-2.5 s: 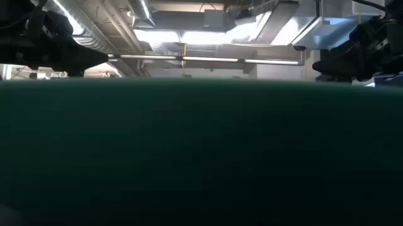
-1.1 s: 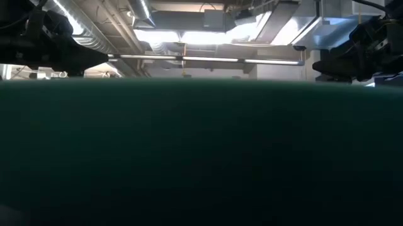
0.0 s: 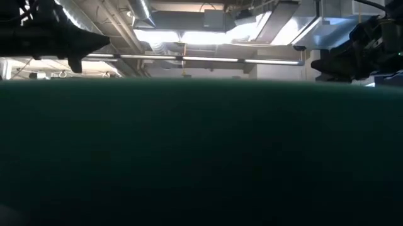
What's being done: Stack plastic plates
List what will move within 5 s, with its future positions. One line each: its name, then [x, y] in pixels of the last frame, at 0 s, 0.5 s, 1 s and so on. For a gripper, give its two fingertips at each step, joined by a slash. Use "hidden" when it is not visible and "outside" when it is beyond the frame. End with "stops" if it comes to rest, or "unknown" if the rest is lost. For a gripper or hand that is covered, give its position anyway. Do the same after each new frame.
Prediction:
robot's left gripper: [109, 39]/[109, 39] [106, 22]/[106, 22] [109, 18]/[109, 18] [121, 23]/[121, 23] [134, 25]/[134, 25] [134, 18]/[134, 18] stops
robot's right gripper: [312, 65]/[312, 65] [309, 70]/[309, 71] [295, 72]/[295, 72] [279, 82]/[279, 82] [296, 85]/[296, 85] [321, 109]/[310, 106] [327, 135]/[312, 131] [321, 135]/[311, 133] [326, 148]/[316, 146] [325, 144]/[324, 144] [313, 109]/[313, 109]

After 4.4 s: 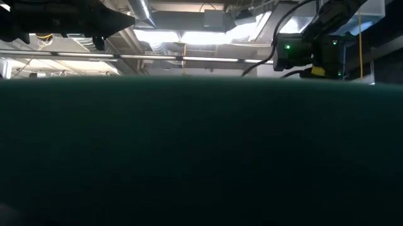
robot's left gripper: [135, 20]/[135, 20] [135, 20]/[135, 20] [135, 19]/[135, 19] [134, 19]/[134, 19] [134, 18]/[134, 18] [139, 27]/[139, 27] [171, 43]/[171, 43] [165, 10]/[165, 10] [150, 72]/[148, 65] [152, 123]/[154, 117] [149, 146]/[151, 142]
robot's right gripper: [326, 146]/[325, 146] [316, 119]/[316, 119] [276, 71]/[276, 71] [243, 80]/[243, 80] [236, 118]/[236, 119] [235, 103]/[236, 108] [288, 80]/[270, 89] [357, 50]/[320, 61] [374, 78]/[333, 87] [360, 91]/[326, 96] [360, 96]/[327, 99]

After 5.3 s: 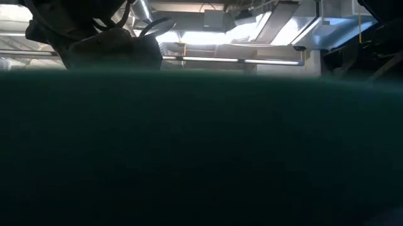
teal green deep plate: [200, 149] [205, 158] [214, 132] [224, 107] [217, 118] [209, 124] [213, 127] stops
teal green deep plate: hidden hidden hidden [221, 136] [220, 136] [212, 136] stops
blue plate: hidden hidden hidden [60, 139] [60, 139] [60, 139] [60, 139] [61, 138] [91, 110] [141, 87] [185, 91]
robot's left gripper: [153, 143]/[153, 141] [163, 109]/[163, 109] [183, 44]/[184, 44] [186, 84]/[187, 83] [175, 92]/[179, 90] [152, 81]/[154, 80] [86, 116]/[83, 116] [76, 143]/[72, 146] [76, 130]/[75, 130] [151, 68]/[151, 68] [177, 80]/[177, 80]
robot's right gripper: [360, 96]/[327, 99] [359, 95]/[326, 99] [348, 94]/[319, 97] [344, 96]/[317, 97] [344, 100]/[318, 101] [326, 109]/[307, 108] [314, 113]/[298, 110] stops

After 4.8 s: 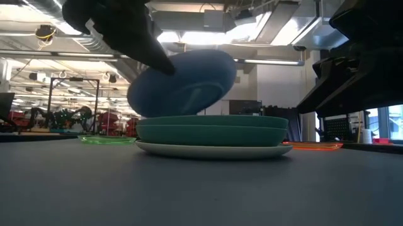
blue plate: [182, 85] [190, 100] hidden hidden hidden hidden hidden hidden hidden hidden hidden
robot's left gripper: [175, 72]/[174, 72] [183, 92]/[183, 92] [187, 106]/[184, 106] [182, 35]/[180, 33] [184, 57]/[185, 55] stops
robot's right gripper: [315, 114]/[299, 111] [309, 113]/[295, 107] [276, 95]/[271, 89] [237, 93]/[243, 88] [241, 116]/[250, 117] [237, 132]/[246, 134] [237, 140]/[245, 142] [243, 141]/[244, 141] [246, 140]/[246, 140] [252, 123]/[252, 123] [258, 100]/[258, 100]

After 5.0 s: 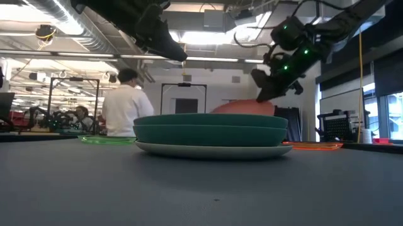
pink plate: [242, 112] [231, 95] [217, 100] [218, 112] [217, 116] stops
translucent green plate: [108, 140] [108, 140] [108, 140] [108, 140] [108, 140] [110, 139] [119, 132] [127, 126] [139, 120] [163, 112] [186, 105]
robot's left gripper: [184, 58]/[186, 57] [184, 59]/[186, 57] [183, 55]/[186, 55] [178, 58]/[180, 58] [119, 103]/[121, 106] [114, 135]/[115, 139] [112, 139]/[113, 143] [113, 138]/[113, 138] [137, 100]/[137, 100] [168, 51]/[167, 51] [178, 80]/[178, 80]
robot's right gripper: [258, 100]/[258, 100] [248, 81]/[248, 81] [230, 87]/[230, 87] [218, 100]/[219, 101] [220, 81]/[222, 88] [228, 93]/[230, 98] [228, 92]/[229, 97] [228, 92]/[230, 97] [249, 52]/[246, 61] [286, 54]/[278, 66] [301, 75]/[292, 84]

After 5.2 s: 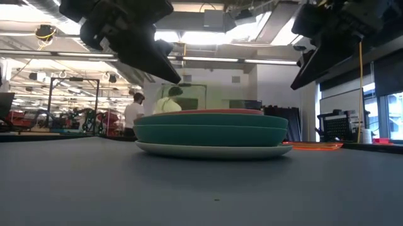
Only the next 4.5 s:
translucent orange plate: [310, 146] [310, 146] [310, 146] [310, 146] [305, 143] [276, 123] [243, 109] [215, 102] hidden hidden
robot's left gripper: [179, 81]/[177, 80] [170, 67]/[161, 64] [172, 62]/[166, 57] [173, 66]/[168, 62] [173, 66]/[168, 63] [176, 65]/[173, 62] [169, 74]/[165, 70] [134, 69]/[126, 61] [129, 72]/[121, 64] [120, 61]/[109, 51]
robot's right gripper: [301, 80]/[293, 88] [295, 100]/[298, 99] [291, 125]/[298, 122] [296, 146]/[301, 143] [298, 146]/[298, 146] [269, 112]/[269, 112] [234, 76]/[234, 76] [233, 92]/[233, 92] [261, 70]/[250, 80] outside

